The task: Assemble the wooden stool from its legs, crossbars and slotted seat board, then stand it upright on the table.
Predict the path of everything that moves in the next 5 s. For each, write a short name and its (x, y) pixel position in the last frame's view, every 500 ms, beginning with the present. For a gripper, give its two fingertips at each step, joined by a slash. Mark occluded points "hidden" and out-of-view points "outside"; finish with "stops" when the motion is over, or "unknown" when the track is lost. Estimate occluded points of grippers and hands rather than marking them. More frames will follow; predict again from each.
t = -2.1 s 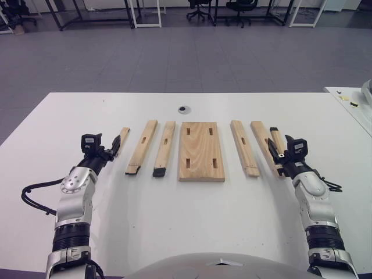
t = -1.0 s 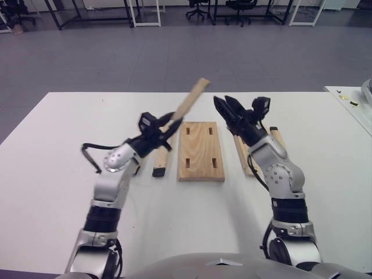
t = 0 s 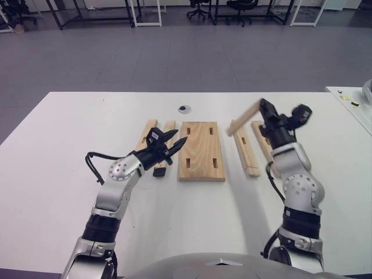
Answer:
short wooden crossbar: (245, 118) (261, 131) (255, 128) (255, 129) stops
left gripper: (178, 130)/(187, 137) (154, 128)/(169, 133) (154, 126)/(169, 131) (153, 125)/(168, 130) (152, 125)/(167, 130) (151, 124)/(167, 129) (152, 124)/(167, 129) (152, 125)/(167, 130) stops
right gripper: (260, 99)/(264, 99) (272, 114)/(276, 114) (266, 111)/(270, 111) (267, 113)/(271, 114) (266, 114)/(271, 114) (265, 114)/(271, 115) (264, 115)/(270, 115) (259, 119)/(267, 119) (245, 137)/(262, 135) (241, 154)/(259, 152) (243, 155)/(257, 152)

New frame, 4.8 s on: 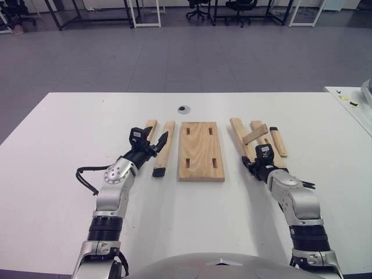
short wooden crossbar: (255, 134) (254, 129) (228, 125) (219, 131) (219, 139) (219, 148) (219, 163) (219, 179) (231, 208) stops
plain wooden stool leg: (246, 146) (244, 138) (212, 134) (202, 139) (200, 142) (201, 149) (198, 151) (193, 151) (165, 130) (157, 138) (150, 144)
left gripper: (153, 126)/(168, 131) (155, 126)/(170, 131) (181, 123)/(186, 120) (181, 126)/(187, 123) (182, 129)/(187, 126) (183, 136)/(187, 133) (177, 137)/(181, 135) (170, 136)/(173, 134) (149, 116)/(152, 113) (138, 125)/(141, 122) (131, 132)/(134, 129)
right gripper: (242, 156)/(257, 155) (243, 152)/(257, 148) (217, 151)/(230, 141) (209, 156)/(221, 145) (208, 160)/(219, 148) (209, 166)/(220, 153) (207, 164)/(219, 149) (205, 161)/(219, 144) (215, 152)/(236, 135) (222, 155)/(245, 142) (228, 157)/(253, 147)

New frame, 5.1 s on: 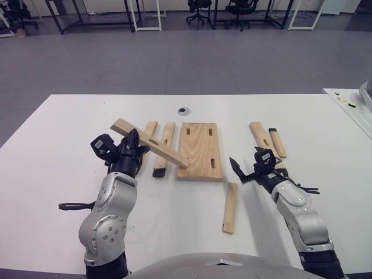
short wooden crossbar: (231, 208) (231, 208) (231, 208) (231, 208) (231, 208) (232, 209) (236, 213) (225, 189) (226, 96) (200, 59) (178, 74)
plain wooden stool leg: (150, 144) (159, 139) (178, 138) (171, 136) stops
left gripper: (131, 132)/(135, 128) (143, 126)/(151, 123) (170, 127)/(180, 125) (152, 118)/(171, 118) (130, 123)/(148, 128) (144, 133)/(159, 140) (144, 132)/(158, 138) (116, 104)/(129, 105) (128, 42)/(136, 38) (179, 37)/(185, 34) (170, 48)/(175, 45)
right gripper: (230, 157)/(255, 147) (231, 151)/(257, 140) (227, 143)/(253, 130) (226, 150)/(250, 148) (234, 180)/(250, 214) (227, 197)/(248, 225) (233, 201)/(244, 218) (226, 181)/(230, 192) (229, 98)/(231, 101) (199, 70)/(209, 59) (190, 83)/(201, 72)

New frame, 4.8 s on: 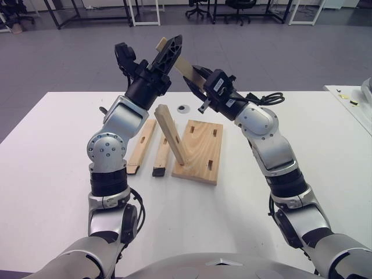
short wooden crossbar: (183, 66) (169, 86) (156, 107) (142, 127) (146, 129) (151, 131) (152, 134) (153, 137) (155, 137) stops
wooden stool leg with black tip: (164, 149) (164, 149) (164, 149) (164, 149) (165, 149) (165, 149) (162, 152) (159, 154) stops
left gripper: (176, 38)/(181, 35) (160, 64)/(165, 61) (145, 90)/(148, 87) (129, 116)/(132, 113) (135, 117)/(139, 115) (141, 119)/(145, 117) (145, 122)/(149, 120) (148, 125)/(153, 123) (153, 125)/(159, 124) (156, 127)/(162, 126) (148, 144)/(164, 145)
right gripper: (183, 76)/(192, 65) (202, 92)/(214, 82) (220, 108)/(235, 98) (238, 124)/(256, 115) (234, 129)/(250, 119) (229, 134)/(245, 123) (228, 136)/(244, 125) (229, 137)/(244, 126) (229, 136)/(245, 125) (230, 137)/(246, 126) (226, 138)/(242, 127)

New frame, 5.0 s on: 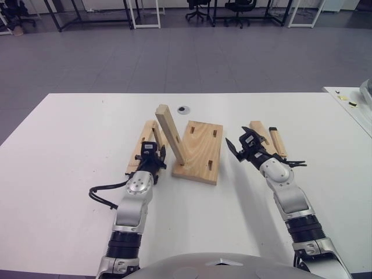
short wooden crossbar: (158, 136) (159, 137) (138, 94) (127, 53) (160, 22) (176, 32) (190, 40) (227, 40) (239, 75) (238, 98) (235, 116)
wooden stool leg with black tip: (159, 155) (159, 155) (147, 115) (143, 80) (178, 59) (189, 68) (198, 76) (231, 73) (248, 99) (251, 119) (251, 134)
left gripper: (148, 144)/(164, 145) (146, 163)/(167, 164) (132, 130)/(152, 131) (126, 99)/(145, 101) (151, 77)/(169, 87) (159, 82)/(176, 95) (166, 87)/(183, 101) (158, 74)/(179, 91) (124, 82)/(148, 90) (128, 108)/(151, 114) (143, 137)/(163, 143)
right gripper: (226, 138)/(242, 127) (226, 138)/(242, 128) (235, 125)/(252, 116) (238, 100)/(255, 94) (219, 28)/(224, 31) (221, 34)/(226, 38) (224, 40)/(229, 45) (260, 46)/(267, 50) (274, 78)/(282, 81) (274, 97)/(282, 101) (272, 112)/(281, 116)

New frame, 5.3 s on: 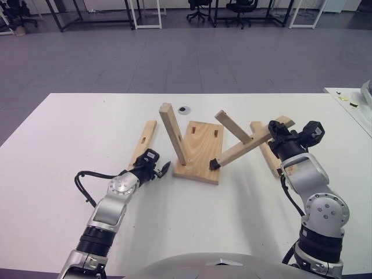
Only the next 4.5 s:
short wooden crossbar: (234, 127) (229, 129) (225, 131) (223, 133) (222, 136) (222, 138) stops
plain wooden stool leg: (174, 135) (182, 137) (189, 139) (193, 141) (193, 142) (193, 144) stops
wooden stool leg with black tip: (252, 143) (251, 138) (251, 134) (251, 133) (251, 134) stops
slotted wooden seat board: (201, 153) (205, 153) (209, 152) stops
left gripper: (152, 155)/(171, 161) (162, 151)/(180, 158) (172, 148)/(189, 155) (175, 132)/(194, 140) (175, 107)/(196, 117) (175, 87)/(198, 99) (177, 87)/(200, 100) stops
right gripper: (270, 121)/(280, 124) (265, 114)/(276, 118) (260, 107)/(273, 111) (258, 105)/(272, 109) (258, 108)/(272, 112) (257, 110)/(271, 114) (255, 113)/(270, 116) (255, 112)/(271, 114) (255, 109)/(273, 109) (255, 106)/(275, 103)

